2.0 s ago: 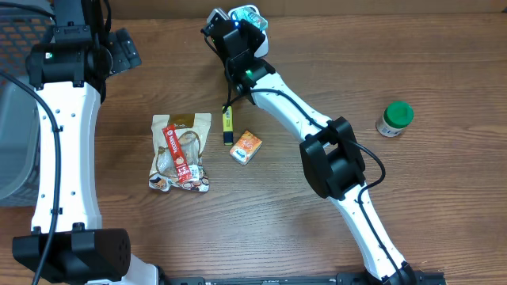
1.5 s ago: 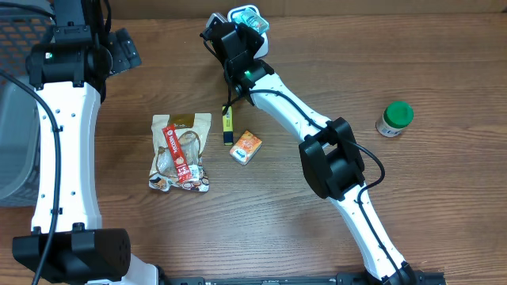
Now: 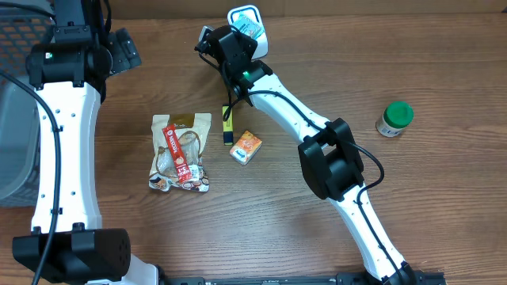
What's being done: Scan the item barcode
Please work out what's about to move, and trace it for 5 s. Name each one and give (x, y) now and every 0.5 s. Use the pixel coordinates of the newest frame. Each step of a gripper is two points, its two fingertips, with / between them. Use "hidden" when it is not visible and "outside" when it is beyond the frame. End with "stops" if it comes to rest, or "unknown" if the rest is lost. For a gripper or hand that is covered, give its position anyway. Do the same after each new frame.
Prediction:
teal wipes packet: (247, 28) hidden hidden (340, 132) (342, 132) (342, 132) (354, 138) (364, 139) (374, 139) stops
jar with green lid: (394, 120) (394, 120) (394, 120) (394, 120) (394, 120) (394, 120) hidden hidden (408, 118) hidden hidden
robot's right gripper: (239, 44)/(239, 44) (239, 41)/(239, 41) (306, 18)/(306, 18) (344, 84)/(386, 69) (315, 84)/(339, 84) (308, 109)/(313, 110) (335, 130)/(342, 131) (355, 131)/(363, 132) (314, 93)/(350, 101) (290, 105)/(321, 118) (297, 105)/(331, 116)

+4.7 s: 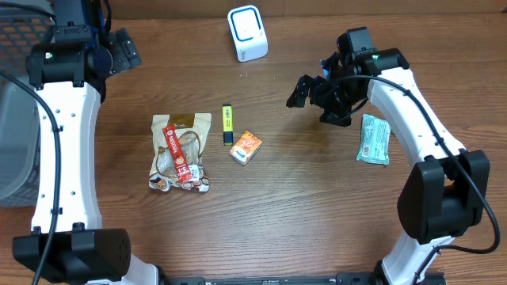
small orange packet: (246, 147) (246, 147) (246, 147) (246, 147) (246, 147) (246, 147) (246, 147) (246, 147) (246, 147) (260, 147) (282, 114)
robot's right gripper: (289, 106)/(321, 118) (305, 104)/(339, 113) (308, 99)/(344, 108) (310, 97)/(346, 106) (310, 97)/(346, 106) (299, 100)/(325, 110) (254, 135)/(278, 146) (241, 145)/(258, 154) (244, 148)/(259, 157) (257, 155)/(258, 155) (290, 114)/(290, 114)

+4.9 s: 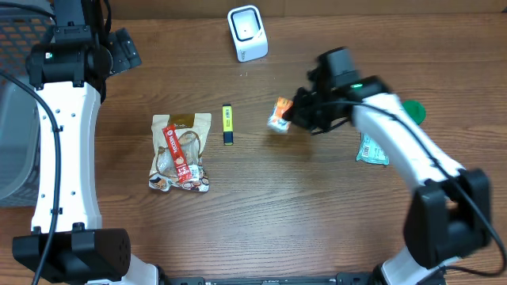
small orange packet: (281, 115) (287, 113) (293, 112) (297, 111) (297, 112) (297, 111) (296, 111) (296, 111) (301, 113) (312, 120) (324, 42)
robot's right gripper: (286, 118)/(286, 119) (299, 115)/(299, 115) (299, 114)/(299, 114) (299, 116)/(299, 116) (299, 116)/(299, 116) (299, 116)/(299, 116) (299, 115)/(299, 115) (299, 115)/(299, 115) (310, 120)/(310, 120) (319, 121)/(319, 121) (329, 41)/(329, 41)

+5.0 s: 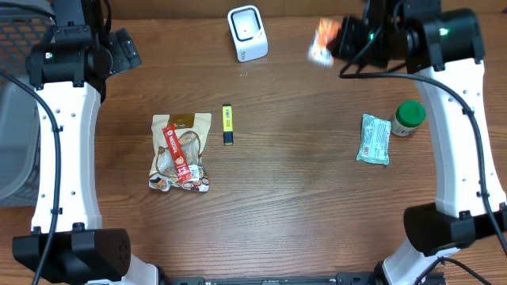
small orange packet: (324, 42) (274, 6) hidden hidden hidden hidden (258, 19) hidden (359, 113) (355, 115) (353, 116)
robot's right gripper: (329, 41)/(329, 41) (284, 6)/(284, 6) (264, 29)/(264, 29) (258, 21)/(258, 21) (255, 6)/(255, 6) (255, 25)/(255, 25) (266, 24)/(266, 24) (321, 54)/(323, 54) (361, 103)/(380, 106) (329, 98)/(347, 103) (244, 104)/(261, 104)

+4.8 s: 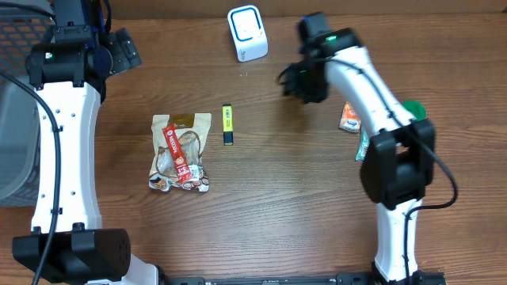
yellow highlighter: (227, 124) (227, 124) (227, 124) hidden hidden hidden (253, 136) stops
robot's right gripper: (279, 95)/(296, 98) (216, 115)/(230, 113) (220, 118)/(233, 116) (223, 131)/(235, 130) (231, 136)/(238, 135) (233, 137)/(239, 136) (250, 146)/(256, 145) (255, 152)/(264, 150) (263, 132)/(275, 131) (259, 144)/(266, 143) (257, 148)/(263, 147)

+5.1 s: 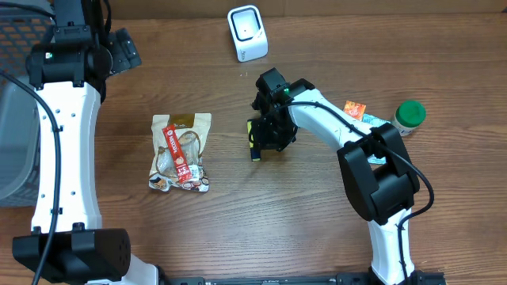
yellow highlighter: (253, 140) (246, 140) (241, 141) (239, 141) (239, 141) (237, 141) (237, 141) (237, 141) (233, 140) (232, 139) hidden
robot's right gripper: (256, 149)/(263, 148) (250, 148)/(252, 148) (249, 141)/(258, 141) (243, 145)/(253, 144) (247, 150)/(256, 150) (249, 149)/(256, 148) (240, 146)/(240, 146) (243, 152)/(243, 152) (252, 152)/(254, 152) (231, 133)/(248, 133) (222, 151)/(241, 145)

